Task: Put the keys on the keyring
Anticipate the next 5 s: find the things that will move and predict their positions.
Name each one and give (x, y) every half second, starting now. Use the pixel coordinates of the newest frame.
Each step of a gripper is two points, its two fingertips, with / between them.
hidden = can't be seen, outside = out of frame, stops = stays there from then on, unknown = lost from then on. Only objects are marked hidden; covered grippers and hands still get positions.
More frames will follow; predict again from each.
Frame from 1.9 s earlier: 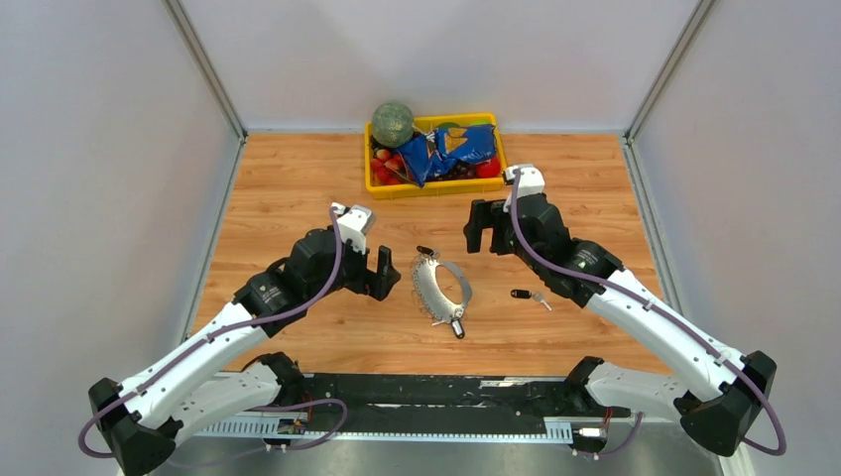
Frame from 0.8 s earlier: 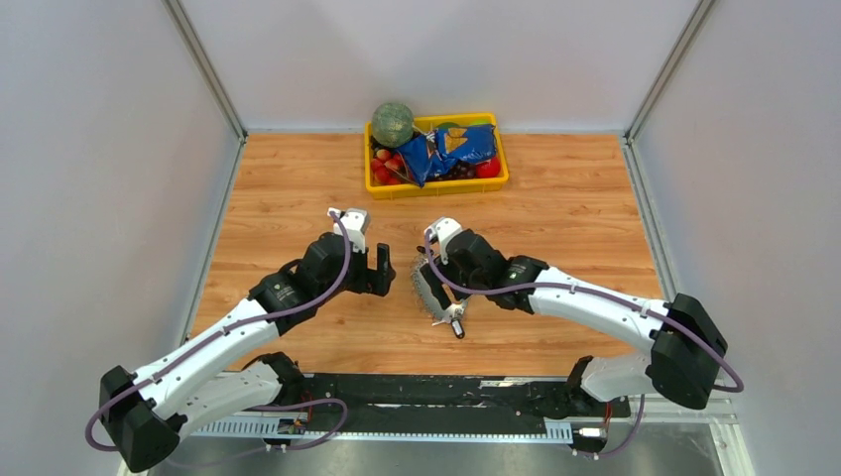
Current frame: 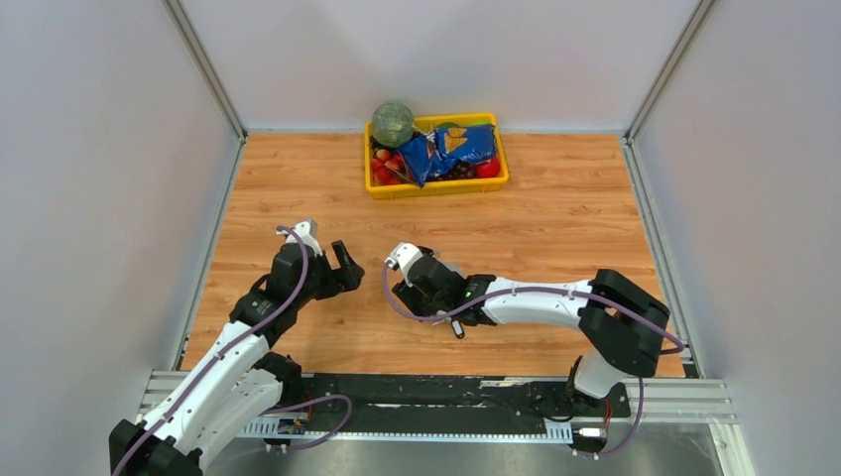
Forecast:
large metal keyring: (442, 289) (442, 289) (442, 289) (442, 288) (438, 286) (431, 289) (413, 306) (391, 317) (385, 319) (387, 312) (393, 312)
robot's left gripper: (329, 278)/(360, 270) (329, 278)/(360, 270) (328, 278)/(359, 269) (328, 277)/(359, 269) (329, 276)/(360, 269) (345, 268)/(373, 266) (367, 260)/(387, 270) (381, 263)/(387, 285) (384, 272)/(384, 291) stops
robot's right gripper: (411, 303)/(425, 287) (410, 301)/(419, 291) (412, 297)/(420, 289) (415, 293)/(417, 291) (415, 288)/(415, 288) (410, 282)/(410, 282) (408, 287)/(408, 287) (402, 292)/(402, 292) (396, 292)/(396, 292) (389, 286)/(389, 286) (388, 286)/(388, 286)

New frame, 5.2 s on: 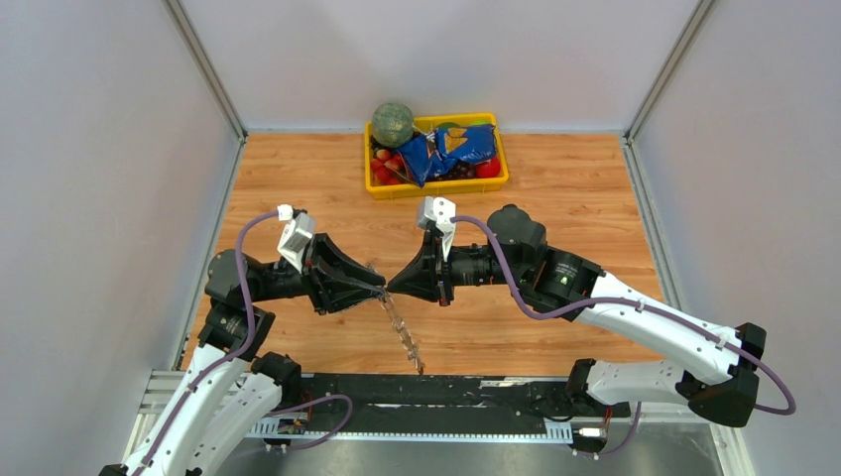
large metal keyring: (396, 317) (390, 309) (385, 308) (379, 304) (371, 298) (363, 297) (355, 298) (356, 302) (366, 307) (384, 318) (389, 334)
robot's left gripper: (383, 279)/(383, 289) (383, 284)/(383, 284) (379, 281)/(379, 281) (369, 279)/(369, 279) (360, 273)/(360, 273) (352, 273)/(352, 273) (348, 275)/(348, 275) (346, 275)/(346, 275) (359, 267)/(360, 292) (358, 276)/(361, 307) (368, 286)/(367, 315)
robot's right gripper: (388, 286)/(388, 286) (388, 285)/(388, 285) (395, 288)/(398, 268) (393, 287)/(395, 269) (373, 293)/(374, 276) (364, 284)/(364, 271) (357, 283)/(357, 276) (354, 282)/(354, 282) (365, 289)/(365, 289) (383, 303)/(383, 303) (386, 320)/(386, 320)

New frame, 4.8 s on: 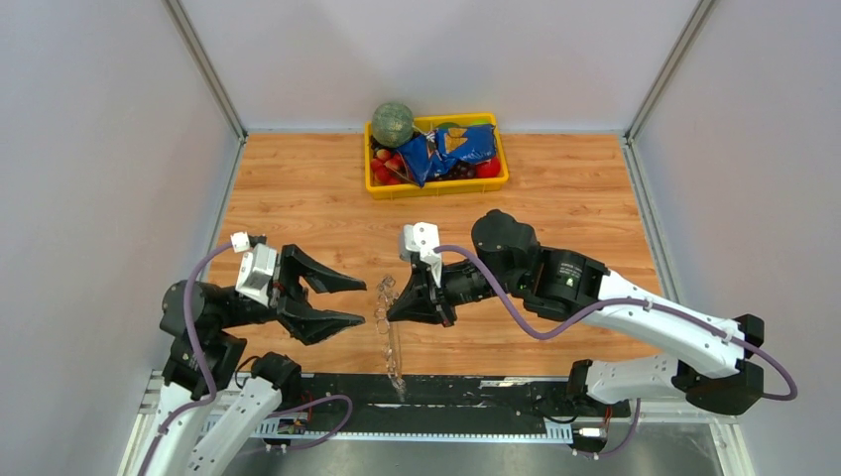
large metal keyring: (390, 334) (386, 335) (384, 333) (382, 330) (379, 319) (380, 296) (383, 288) (385, 276) (389, 268) (387, 260) (383, 257)
robot's left gripper: (364, 284)/(364, 316) (373, 294)/(371, 314) (376, 300)/(375, 311) (376, 308)/(376, 308) (373, 300)/(373, 300) (368, 277)/(368, 277) (360, 263)/(360, 263) (369, 246)/(369, 246) (377, 240)/(377, 240) stops
robot's right gripper: (387, 317)/(387, 317) (386, 321)/(386, 321) (377, 314)/(377, 314) (379, 311)/(379, 311) (391, 312)/(394, 289) (399, 294)/(402, 269) (389, 283)/(393, 257) (391, 271)/(400, 245) (382, 276)/(392, 255) (386, 270)/(391, 262) (391, 265)/(391, 264)

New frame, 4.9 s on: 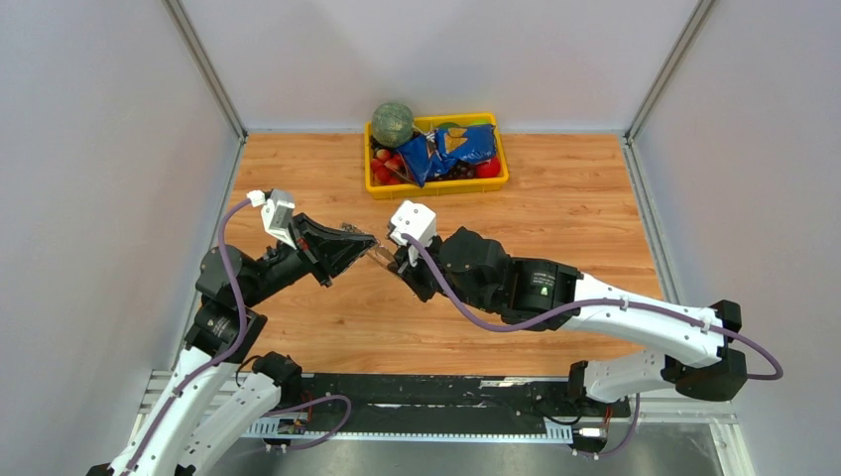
large metal keyring: (384, 258) (382, 251) hidden hidden hidden hidden (361, 295) (352, 298) (341, 302) stops
robot's left gripper: (375, 238)/(375, 238) (378, 233)/(378, 233) (382, 237)/(382, 237) (381, 235)/(381, 235) (377, 234)/(377, 234) (369, 236)/(369, 236) (364, 247)/(364, 247) (348, 266)/(348, 266) (336, 277)/(336, 277) stops
robot's right gripper: (390, 265)/(391, 264) (394, 261)/(395, 260) (398, 262)/(399, 261) (398, 260)/(398, 259) (390, 264)/(391, 263) (371, 281)/(389, 259) (395, 271)/(414, 239) (379, 293)/(385, 265) (359, 294)/(361, 272) (344, 294)/(345, 281) (341, 288)/(341, 281)

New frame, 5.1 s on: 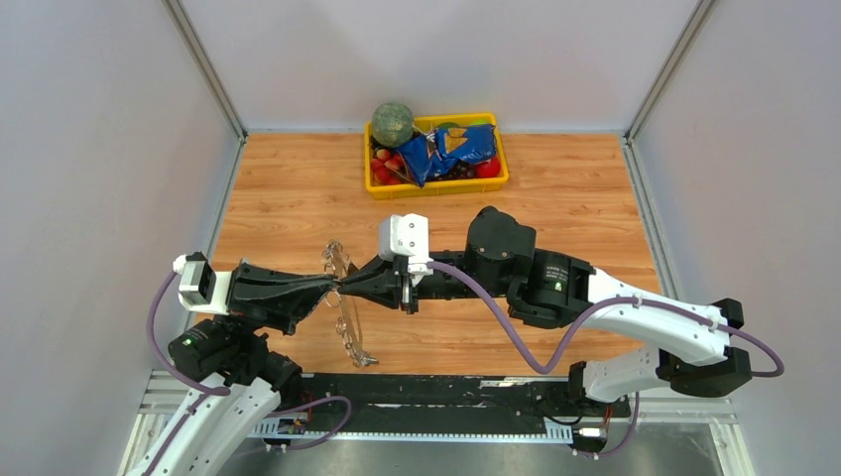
large metal keyring: (344, 304) (344, 304) (390, 305) (421, 315) (450, 320) (470, 328) (476, 333) (481, 334) stops
robot's left gripper: (333, 277)/(333, 277) (336, 272)/(336, 276) (347, 260)/(349, 279) (384, 244)/(388, 260) (436, 255)/(442, 263) (476, 264)/(481, 270) (512, 266)/(516, 270) (526, 277)/(532, 283) (531, 281)/(537, 288) (535, 292)/(538, 295) (534, 295)/(534, 295)
robot's right gripper: (339, 287)/(339, 283) (344, 280)/(344, 280) (391, 282)/(391, 282) (433, 298)/(433, 298) (469, 309)/(469, 309) (480, 316)/(480, 316) (482, 320)/(482, 320) (488, 323)/(488, 323) stops

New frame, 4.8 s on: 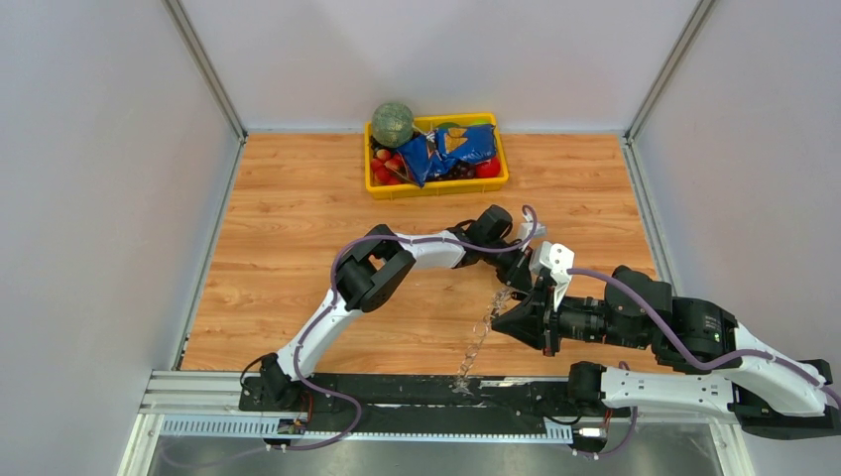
large metal keyring: (482, 335) (484, 335) (482, 338) (459, 339) (436, 339) (413, 334) (403, 321) (398, 327) stops
single black-headed key: (531, 297) (518, 290) (513, 269) (473, 271) (433, 273) (410, 283) (392, 300) (393, 306) (389, 313) stops
robot's left gripper: (534, 294)/(534, 294) (526, 293)/(526, 293) (517, 255)/(517, 255) (468, 243)/(468, 243) (423, 256)/(423, 256) (409, 275)/(409, 275) (393, 288)/(393, 288) (393, 298)/(393, 298) (390, 306)/(390, 306) stops
robot's right gripper: (491, 325)/(491, 325) (492, 324)/(492, 324) (491, 330)/(491, 330) (472, 341)/(472, 341) (441, 333)/(441, 333) (420, 317)/(420, 317) (410, 307)/(410, 307) (403, 310)/(403, 310) stops

